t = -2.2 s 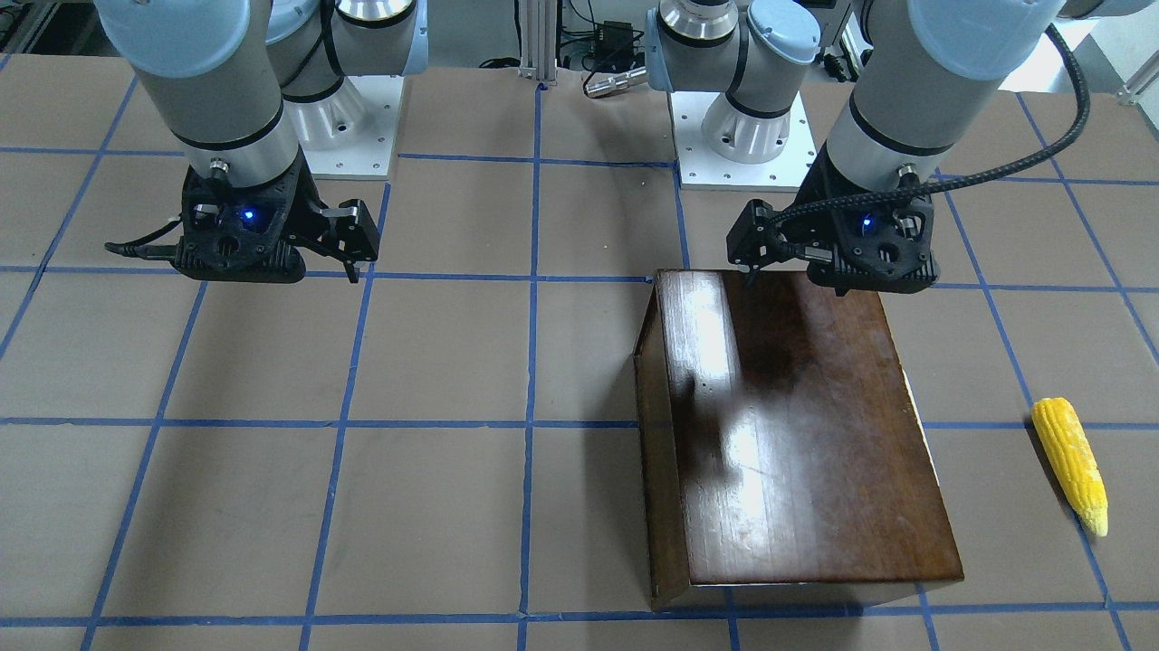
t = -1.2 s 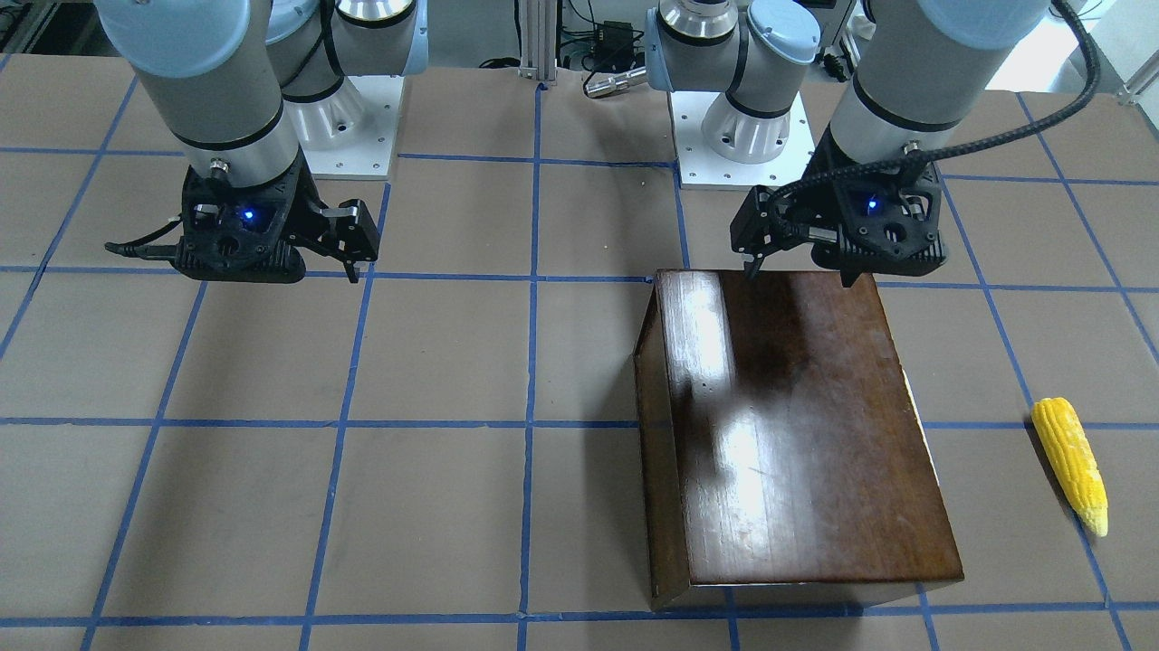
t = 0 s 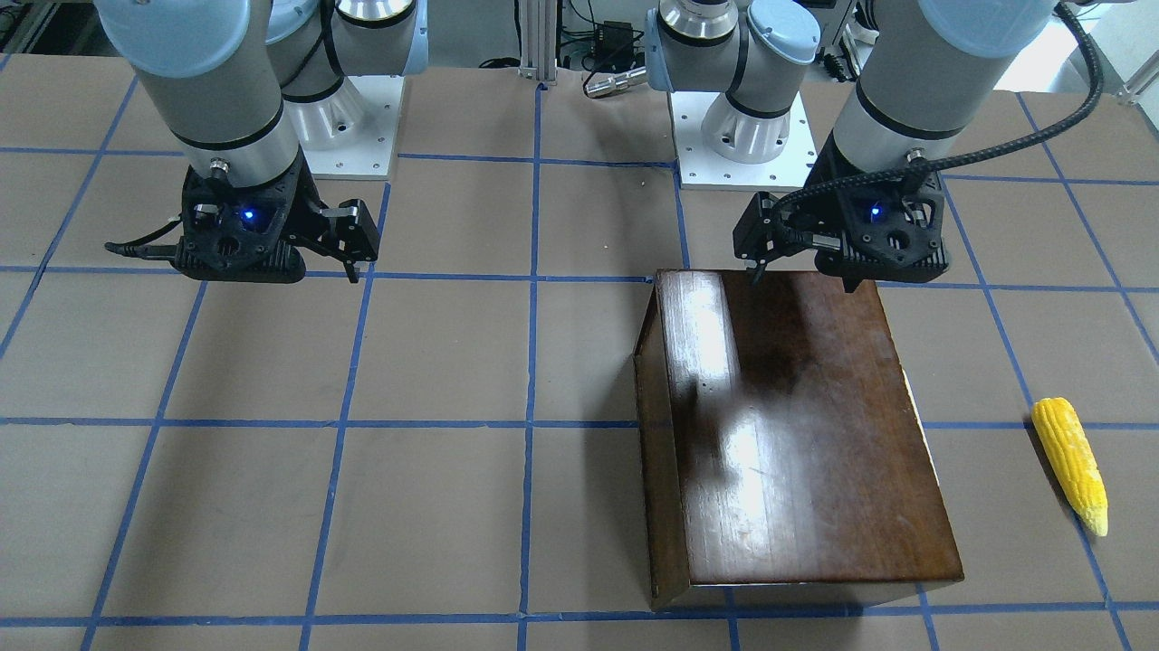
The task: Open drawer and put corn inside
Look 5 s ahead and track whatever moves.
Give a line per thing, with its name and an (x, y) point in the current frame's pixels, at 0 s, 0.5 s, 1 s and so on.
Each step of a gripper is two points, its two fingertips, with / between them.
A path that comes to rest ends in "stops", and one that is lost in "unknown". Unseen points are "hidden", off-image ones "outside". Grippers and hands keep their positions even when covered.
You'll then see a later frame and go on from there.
robot's left gripper: (840, 287)/(753, 281) (837, 294)/(751, 288) (842, 298)/(755, 291) (854, 295)/(766, 289) (909, 303)/(823, 303) (1011, 314)/(926, 314) (1058, 330)/(975, 325) (1057, 360)/(978, 352) (1065, 371)/(991, 363) (1052, 398)/(986, 387) (1013, 432)/(956, 417)

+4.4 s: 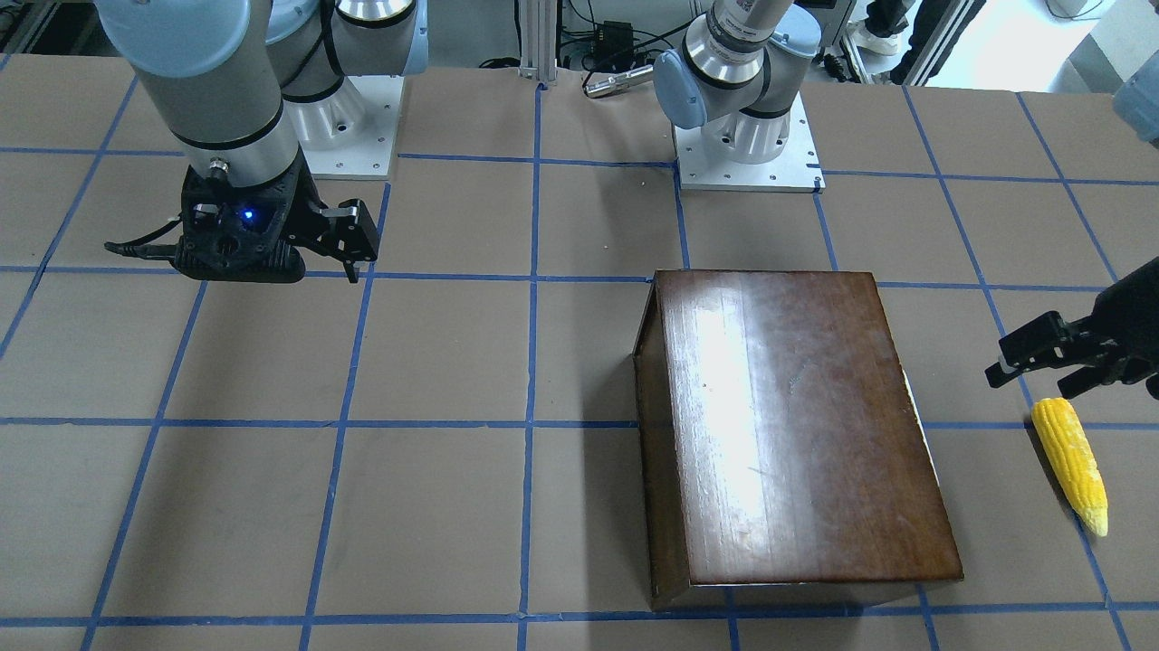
robot's left gripper: (1057, 392)/(989, 382) (1018, 429)/(959, 415) (971, 437)/(920, 420) (953, 433)/(905, 416) (943, 433)/(896, 417) (936, 433)/(890, 418) (937, 435)/(892, 420) (945, 437)/(899, 422) (963, 433)/(919, 421) (973, 433)/(928, 422) (985, 438)/(939, 427)

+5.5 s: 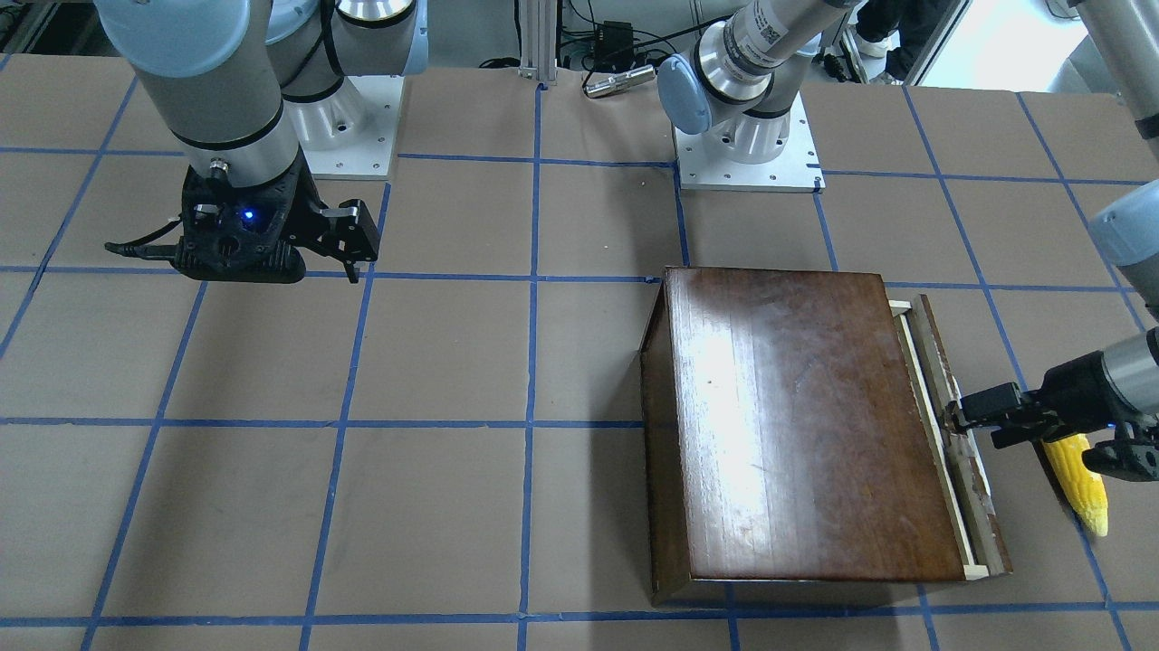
wooden drawer: (947, 436) (953, 437) (959, 437) (965, 437) (973, 436) stops
robot's left gripper: (990, 441)/(943, 429) (1010, 440)/(964, 430) (1019, 438)/(972, 427) (1029, 434)/(982, 423) (1036, 433)/(989, 422) (1042, 433)/(994, 422) (1045, 431)/(997, 420) (1068, 427)/(1017, 417) (1143, 422)/(1085, 416) (1150, 434)/(1091, 439) (1122, 451)/(1066, 457)

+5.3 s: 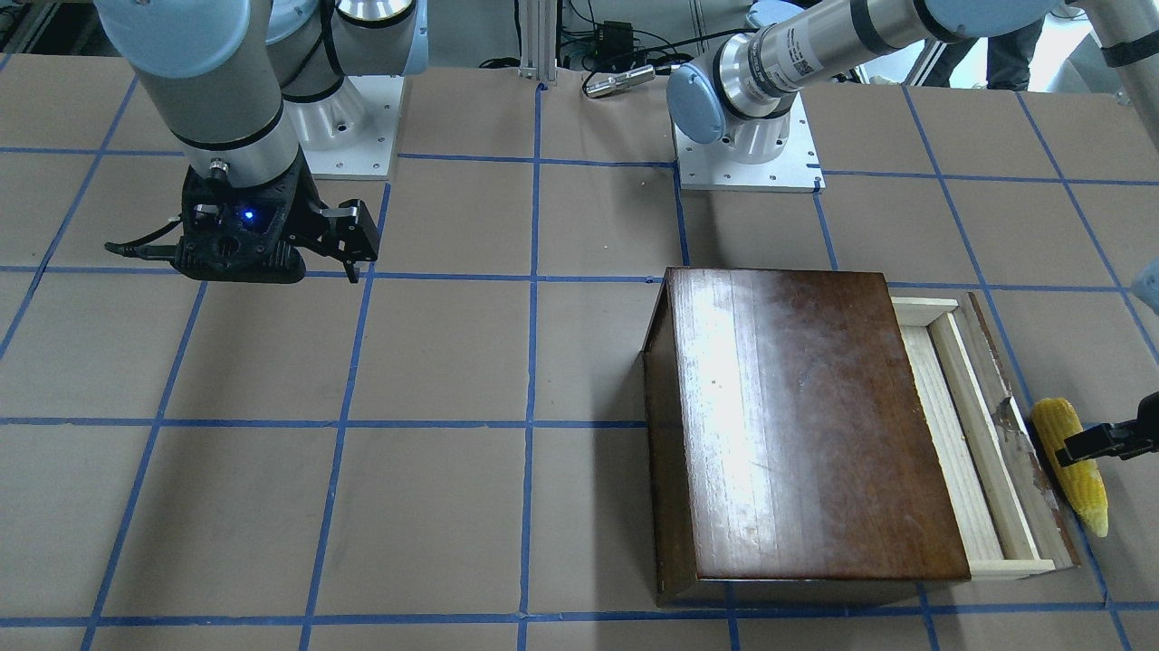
yellow corn cob: (1070, 465) (1071, 465) (1081, 465) (1107, 466) (1122, 447) (1112, 429) (1056, 439) (999, 448) (956, 456) stops
robot's left gripper: (1110, 456)/(1056, 462) (1096, 461)/(1049, 466) (1093, 465)/(1069, 468) (1126, 465)/(1109, 465) outside/(1150, 437) (1103, 439)/(1080, 435) (1012, 449)/(994, 446) (971, 451)/(954, 449) (956, 456)/(940, 454) (987, 453)/(933, 446) (1018, 435)/(949, 427)

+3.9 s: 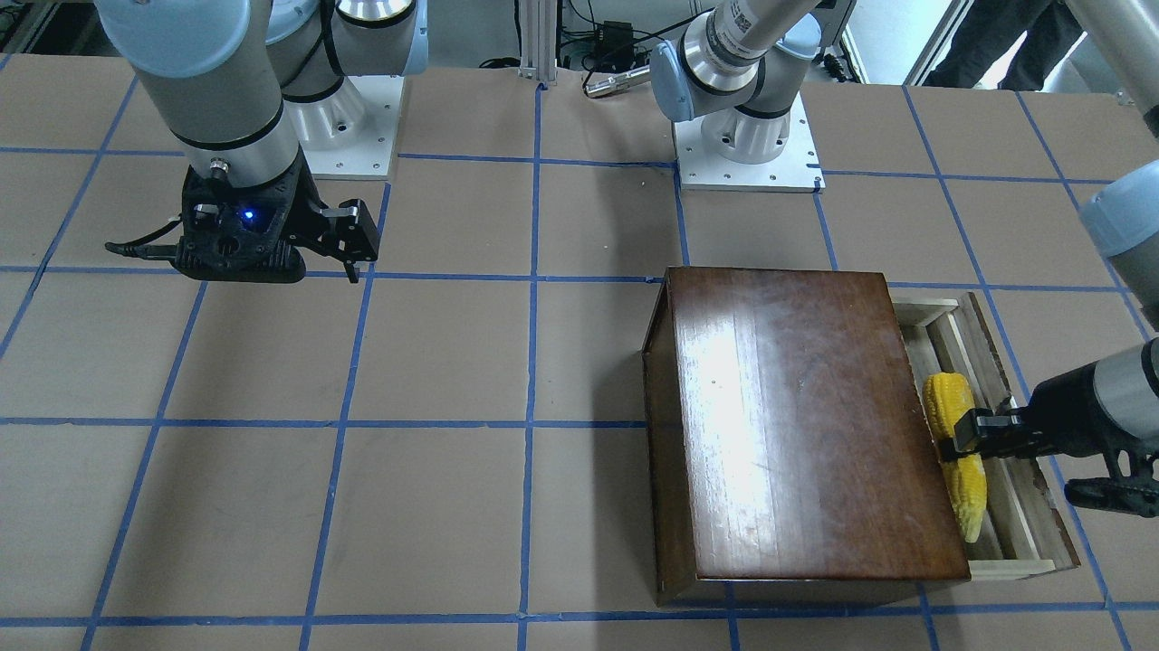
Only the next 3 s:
robot's left gripper: (957, 456)/(941, 453) (978, 455)/(932, 449) (1011, 442)/(944, 433) (1023, 409)/(943, 398) (923, 370)/(834, 355) (836, 315)/(751, 302) (828, 290)/(744, 279)

